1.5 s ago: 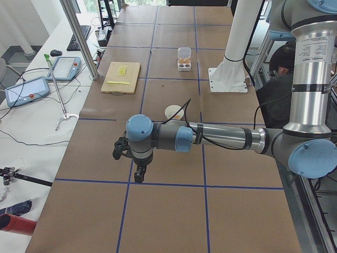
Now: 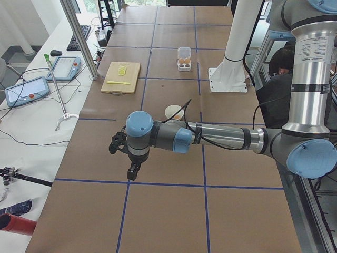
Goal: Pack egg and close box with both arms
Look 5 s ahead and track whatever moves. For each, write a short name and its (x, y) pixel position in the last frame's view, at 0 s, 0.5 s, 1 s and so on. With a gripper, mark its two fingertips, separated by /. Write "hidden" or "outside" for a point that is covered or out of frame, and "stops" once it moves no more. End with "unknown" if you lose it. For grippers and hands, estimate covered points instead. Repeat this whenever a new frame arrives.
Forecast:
robot's left gripper: (134, 176)/(142, 159) (113, 154)/(127, 141) (119, 136)/(133, 125) (142, 116)/(150, 103) (159, 109)/(160, 99) (167, 114)/(167, 105) (171, 117)/(171, 108) (174, 118)/(174, 109) stops

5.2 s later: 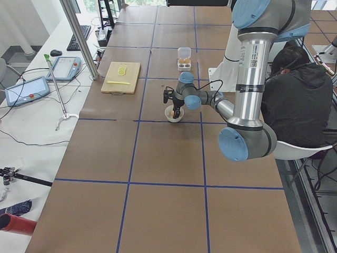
brown egg: (173, 113) (169, 109) (162, 92) (162, 77) (168, 69) (174, 62) (177, 60) (180, 61) (181, 64) hidden hidden
robot's left gripper: (174, 118)/(174, 111) (172, 115)/(172, 110) (159, 99)/(162, 94) (154, 69)/(158, 65) (158, 67)/(164, 64) (172, 63)/(177, 61) (176, 59)/(181, 58) (178, 59)/(183, 58) (178, 60)/(185, 57) (175, 59)/(185, 56) (165, 63)/(175, 58)

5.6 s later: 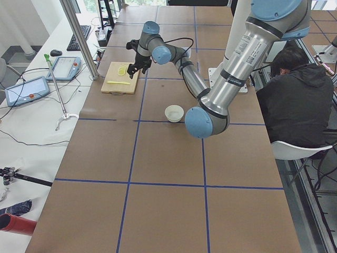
robot's left gripper: (133, 78)/(144, 74) (119, 121)/(128, 109) (123, 175)/(132, 158) (142, 195)/(148, 175) (143, 190)/(148, 170) (141, 188)/(146, 168) (139, 187)/(145, 167) (138, 185)/(144, 166) (138, 184)/(144, 165) (138, 185)/(144, 165) (141, 185)/(148, 166)
robot's right gripper: (169, 4)/outside (169, 3)/outside (168, 4)/outside (167, 7)/(165, 3) (169, 20)/(169, 18) (175, 34)/(175, 34) (179, 47)/(179, 47) (181, 57)/(181, 57) (179, 56)/(179, 56) (169, 43)/(169, 42) (166, 23)/(166, 22)

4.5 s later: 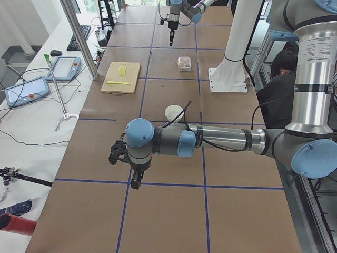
robot's left gripper: (138, 185)/(144, 165) (141, 185)/(148, 166) (148, 188)/(154, 169) (146, 186)/(152, 167) (146, 185)/(152, 166) (147, 185)/(153, 166) (146, 185)/(153, 166) (146, 184)/(152, 165) stops
robot's right gripper: (169, 43)/(169, 42) (166, 23)/(166, 22) (169, 11)/(168, 9) (171, 7)/(171, 3) (175, 5)/(175, 0) stops

